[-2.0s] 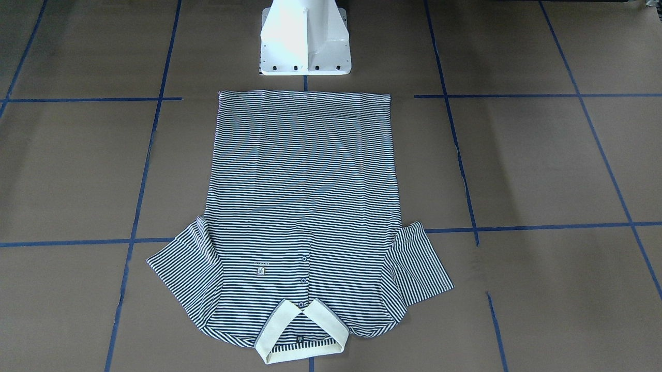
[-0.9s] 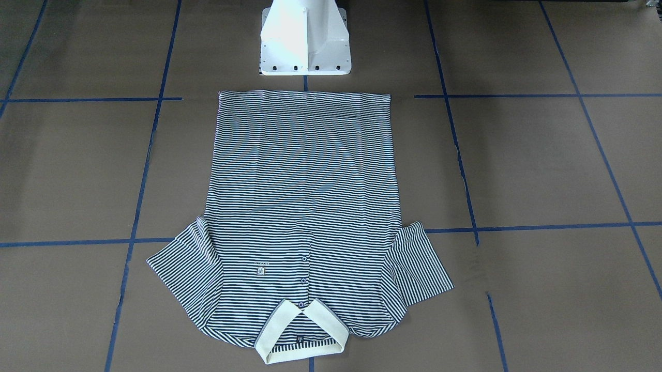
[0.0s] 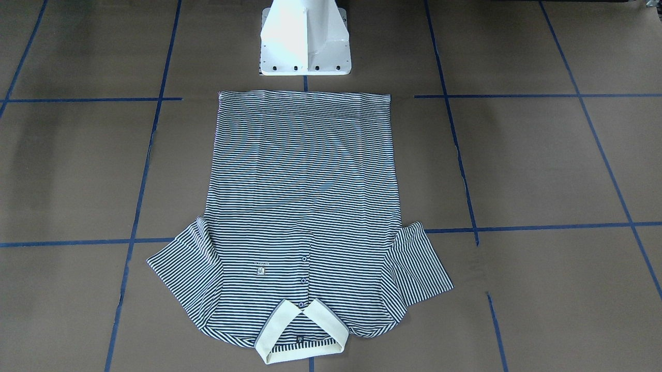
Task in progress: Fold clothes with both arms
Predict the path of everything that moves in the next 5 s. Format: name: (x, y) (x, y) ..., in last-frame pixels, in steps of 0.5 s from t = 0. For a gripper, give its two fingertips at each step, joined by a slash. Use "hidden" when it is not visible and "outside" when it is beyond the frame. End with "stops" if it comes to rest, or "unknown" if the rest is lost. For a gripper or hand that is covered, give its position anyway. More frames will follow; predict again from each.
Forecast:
robot's left gripper: outside outside/(657, 211) (629, 241)/(582, 225) (598, 244)/(554, 231) (596, 244)/(552, 230) (597, 243)/(553, 229) (598, 242)/(553, 229) (597, 242)/(552, 229) (596, 241)/(551, 228) (595, 242)/(550, 228) (586, 248)/(541, 234)
robot's right gripper: outside (34, 242)/outside (136, 272)/(94, 279) (177, 265)/(139, 269) (177, 265)/(141, 268) (173, 266)/(143, 268) (172, 268)/(155, 269) (173, 268)/(173, 268) (221, 266)/(220, 266) (263, 272)/(262, 272) (275, 273)/(251, 276)

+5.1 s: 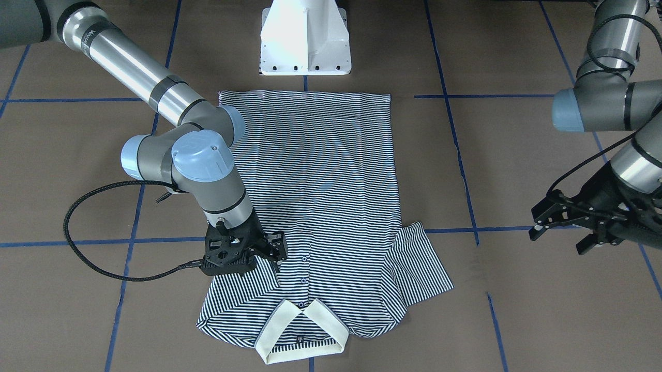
robot's left gripper: (576, 251)/(531, 238) (513, 267)/(473, 262) (476, 280)/(440, 283) (468, 287)/(433, 293) (463, 285)/(429, 290) (462, 286)/(431, 290) (460, 287)/(434, 291) (457, 288)/(438, 290) (452, 288)/(438, 290) (442, 290)/(442, 290) (410, 287)/(410, 287)
robot's right gripper: (276, 270)/(247, 274) (263, 237)/(221, 239) (249, 220)/(206, 223) (250, 219)/(207, 222) (251, 218)/(208, 221) (252, 218)/(209, 221) (253, 218)/(210, 221) (253, 218)/(209, 221) (251, 218)/(208, 221) stops

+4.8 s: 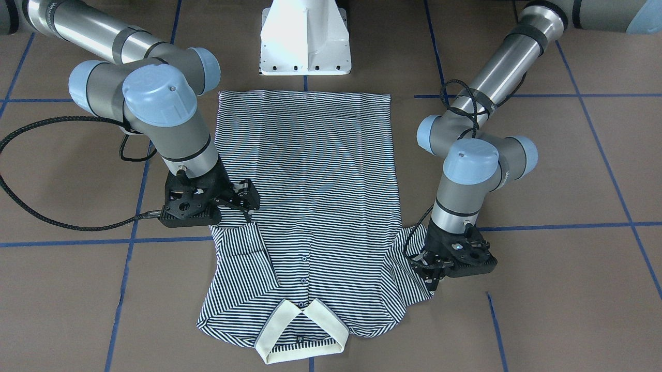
robot's left gripper: (430, 288)/(429, 288) (363, 283)/(362, 283) (335, 283)/(334, 283) (335, 281)/(326, 283) (380, 266)/(343, 267) (396, 247)/(362, 247) (395, 249)/(367, 250) (388, 250)/(365, 251) (382, 248)/(359, 249) (360, 233)/(336, 232) (359, 210)/(335, 207)
robot's right gripper: (248, 219)/(205, 222) (239, 222)/(196, 225) (232, 224)/(190, 228) (232, 224)/(190, 228) (233, 224)/(191, 228) (233, 224)/(191, 227) (235, 223)/(193, 227) (236, 223)/(193, 227) (234, 224)/(192, 227) (231, 225)/(189, 229) (232, 218)/(191, 221)

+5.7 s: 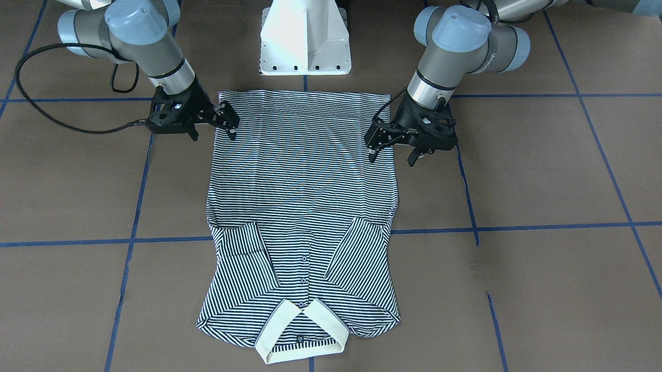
robot's left gripper: (406, 165)/(371, 161) (416, 155)/(381, 151) (416, 154)/(380, 150) (415, 153)/(379, 149) (413, 151)/(377, 146) (412, 150)/(377, 146) (412, 151)/(376, 146) (414, 147)/(381, 146) (412, 111)/(384, 118) (399, 95)/(374, 104) (396, 95)/(374, 104)
robot's right gripper: (234, 140)/(199, 140) (243, 102)/(213, 100) (237, 96)/(207, 94) (239, 95)/(209, 93) (238, 98)/(209, 95) (234, 100)/(214, 98) (226, 99)/(225, 99) (228, 95)/(228, 95) stops

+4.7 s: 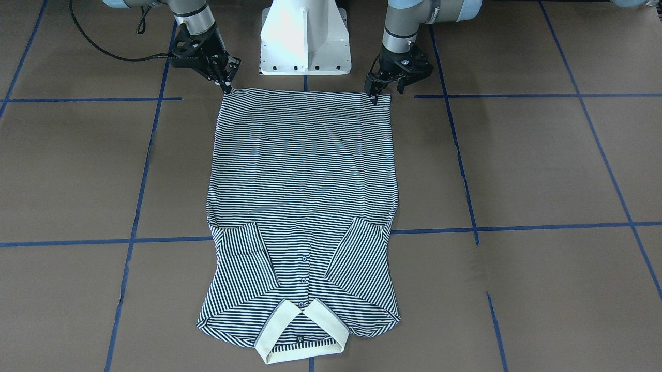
striped polo shirt: (301, 222) (301, 222) (303, 211) (306, 197) (308, 184) (311, 180) (315, 184) (320, 204) (321, 207) stops
robot's left gripper: (398, 94)/(374, 104) (395, 97)/(376, 104) (386, 101)/(384, 102) (380, 92)/(379, 92) (372, 45)/(372, 45) (375, 26)/(374, 26) (388, 79)/(387, 79) (409, 147)/(408, 147) (424, 187)/(423, 187) (432, 214)/(431, 214) (427, 215)/(426, 215)
robot's right gripper: (229, 93)/(229, 93) (230, 93)/(229, 93) (229, 93)/(229, 93) (228, 90)/(228, 90) (218, 65)/(217, 65) (214, 54)/(214, 54) (231, 112)/(230, 112) (230, 183)/(229, 183) (226, 231)/(225, 231) (222, 254)/(222, 254) (229, 258)/(228, 258)

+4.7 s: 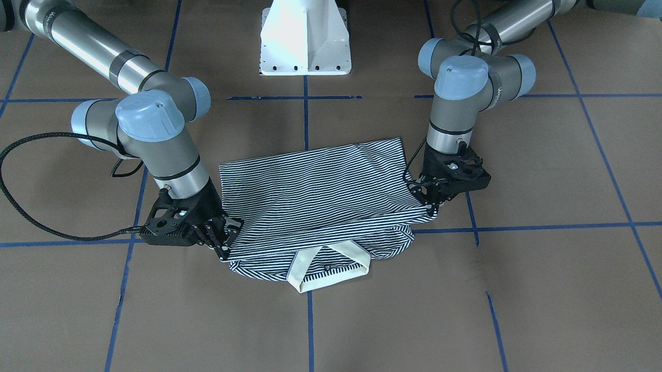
striped polo shirt: (322, 212) (322, 212) (322, 212) (322, 212) (322, 212) (322, 212) (319, 211) (314, 209) (306, 200) (288, 179) (271, 157)
robot's left gripper: (431, 215)/(430, 215) (426, 215)/(424, 215) (434, 212)/(413, 215) (440, 205)/(402, 210) (434, 199)/(395, 202) (432, 197)/(393, 200) (433, 197)/(394, 200) (431, 197)/(393, 199) (429, 194)/(389, 196) (425, 192)/(386, 193) (413, 180)/(376, 180)
robot's right gripper: (226, 257)/(225, 257) (229, 259)/(228, 259) (239, 256)/(222, 255) (238, 223)/(202, 223) (227, 177)/(194, 178) (238, 169)/(207, 170) (238, 169)/(218, 170) (231, 167)/(230, 167) (209, 144)/(208, 144) (201, 90)/(200, 90) (216, 71)/(204, 73)

